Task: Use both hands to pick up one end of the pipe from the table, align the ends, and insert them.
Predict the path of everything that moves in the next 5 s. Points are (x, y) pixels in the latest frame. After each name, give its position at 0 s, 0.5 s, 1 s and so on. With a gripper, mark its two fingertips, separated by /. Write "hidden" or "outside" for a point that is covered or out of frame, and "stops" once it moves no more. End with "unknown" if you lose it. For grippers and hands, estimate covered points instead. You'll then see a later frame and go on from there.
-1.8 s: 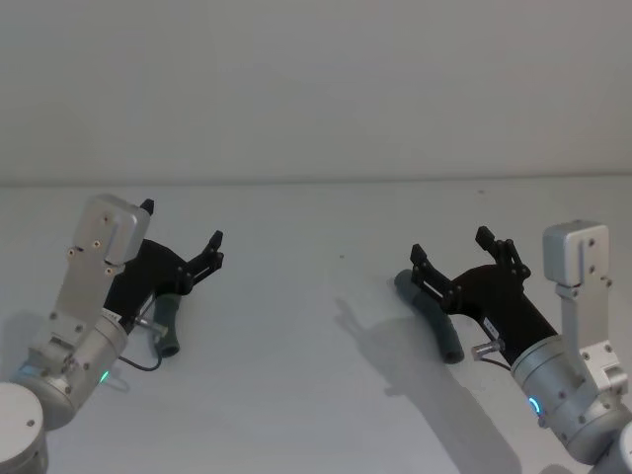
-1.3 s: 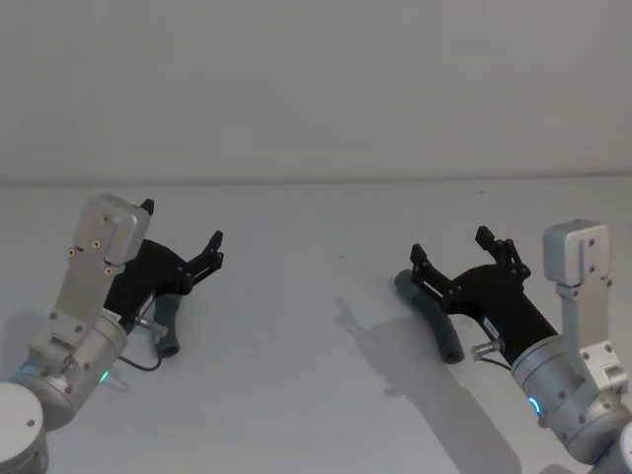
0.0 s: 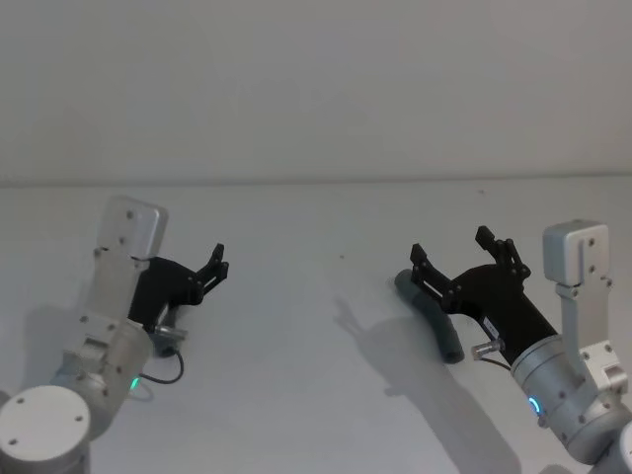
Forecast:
robot's left gripper: (152, 226)/(218, 249) (144, 260)/(214, 273) (132, 294)/(204, 303) (123, 309)/(195, 316) (136, 302)/(204, 305) (146, 296)/(211, 297) (147, 287)/(212, 288) (151, 265)/(217, 267) (140, 282)/(207, 280) (131, 295)/(198, 292) (134, 306)/(200, 302)

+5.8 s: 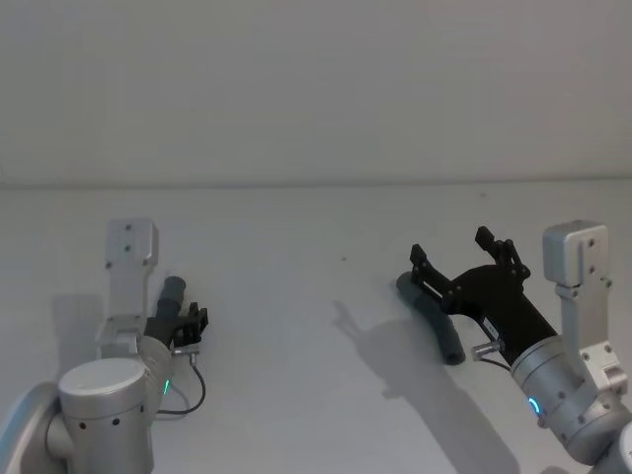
gray corrugated pipe with white connector: (168, 314) (169, 313) (170, 313) (168, 313) (168, 312) (172, 305) (175, 284) (176, 253) (185, 233) (198, 230) (205, 245)
robot's left gripper: (143, 312)/(193, 310) (147, 313)/(190, 311) (150, 314)/(187, 313) (154, 315)/(184, 313) (157, 315)/(182, 314) (165, 308)/(185, 307) (163, 286)/(183, 286) (164, 252)/(185, 254) (177, 229)/(196, 234) (192, 226)/(209, 234) (203, 240)/(217, 252)

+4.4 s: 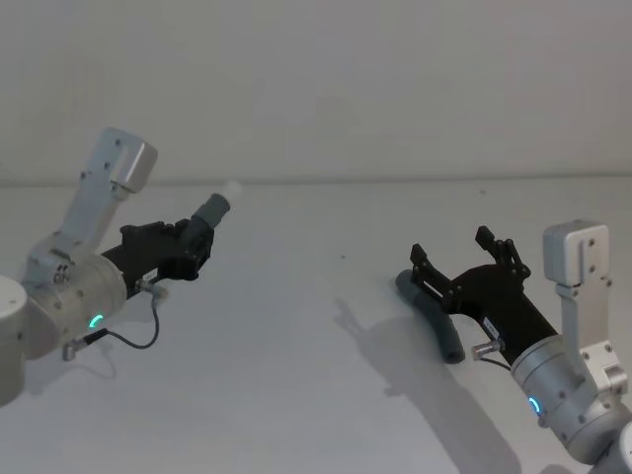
gray corrugated pipe with white connector: (196, 227) (205, 240) (203, 264) (195, 298) (184, 329) (186, 332) stops
robot's left gripper: (189, 225)/(207, 233) (202, 236)/(216, 247) (203, 258)/(214, 272) (192, 292)/(197, 309) (178, 324)/(178, 343) (181, 328)/(182, 347) (185, 329)/(186, 348) stops
robot's right gripper: (415, 248)/(479, 229) (415, 248)/(479, 229) (415, 248)/(479, 229) (415, 248)/(480, 229) (415, 248)/(480, 229) (415, 248)/(479, 229) (415, 244)/(479, 226) (421, 223)/(485, 212) (426, 247)/(489, 237) (419, 275)/(480, 259) (409, 293)/(467, 272)

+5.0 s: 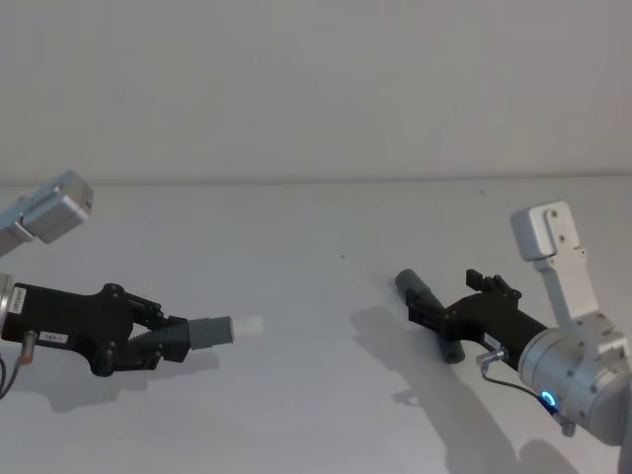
gray corrugated pipe with open socket: (433, 314) (433, 314) (433, 314) (433, 314) (433, 314) (433, 314) (421, 294) (408, 274) (396, 259) (385, 267) (376, 286)
robot's right gripper: (409, 293)/(467, 272) (406, 298)/(463, 280) (409, 302)/(465, 287) (409, 310)/(463, 295) (411, 312)/(459, 296) (425, 314)/(446, 305) (429, 306)/(439, 301) (415, 277)/(424, 271) (399, 262)/(406, 254) (387, 269)/(392, 257) (383, 292)/(385, 278)

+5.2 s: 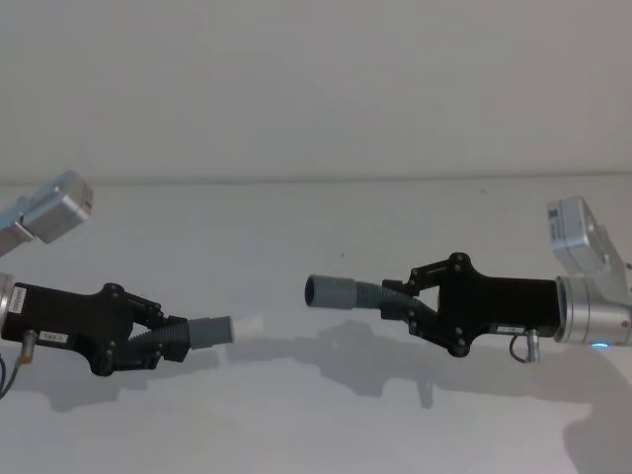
gray corrugated pipe with open socket: (373, 297) (355, 338) (345, 336) (357, 329) (359, 325) (352, 314) (346, 312) (340, 313) (334, 315) (326, 312) (326, 320)
robot's right gripper: (382, 304)/(383, 290) (365, 344)/(362, 327) (354, 342)/(351, 325) (365, 334)/(363, 318) (368, 330)/(365, 315) (360, 319)/(359, 304) (353, 316)/(352, 302) (349, 317)/(347, 303) (342, 318)/(341, 304) (334, 316)/(332, 302) (333, 325)/(331, 310)

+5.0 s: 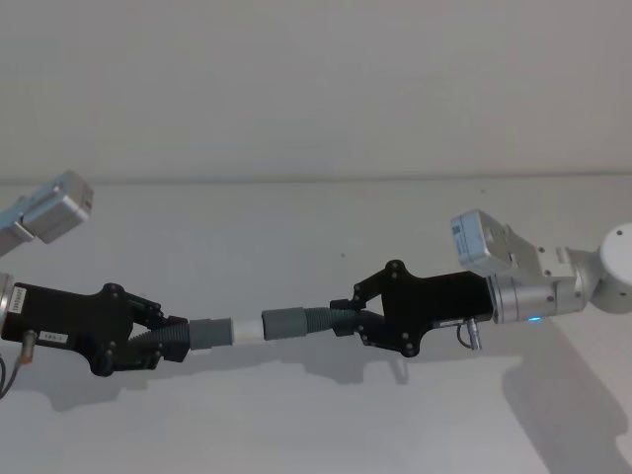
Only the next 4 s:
gray corrugated pipe with open socket: (326, 320) (326, 327) (322, 328) (321, 322) (322, 317) (314, 318) (307, 322) (302, 321) (299, 319)
robot's right gripper: (333, 325)/(331, 310) (334, 333)/(332, 318) (329, 336)/(327, 322) (327, 327)/(325, 312) (331, 321)/(329, 307) (322, 322)/(320, 308) (317, 327)/(316, 312) (309, 327)/(307, 312) (306, 324)/(304, 309)

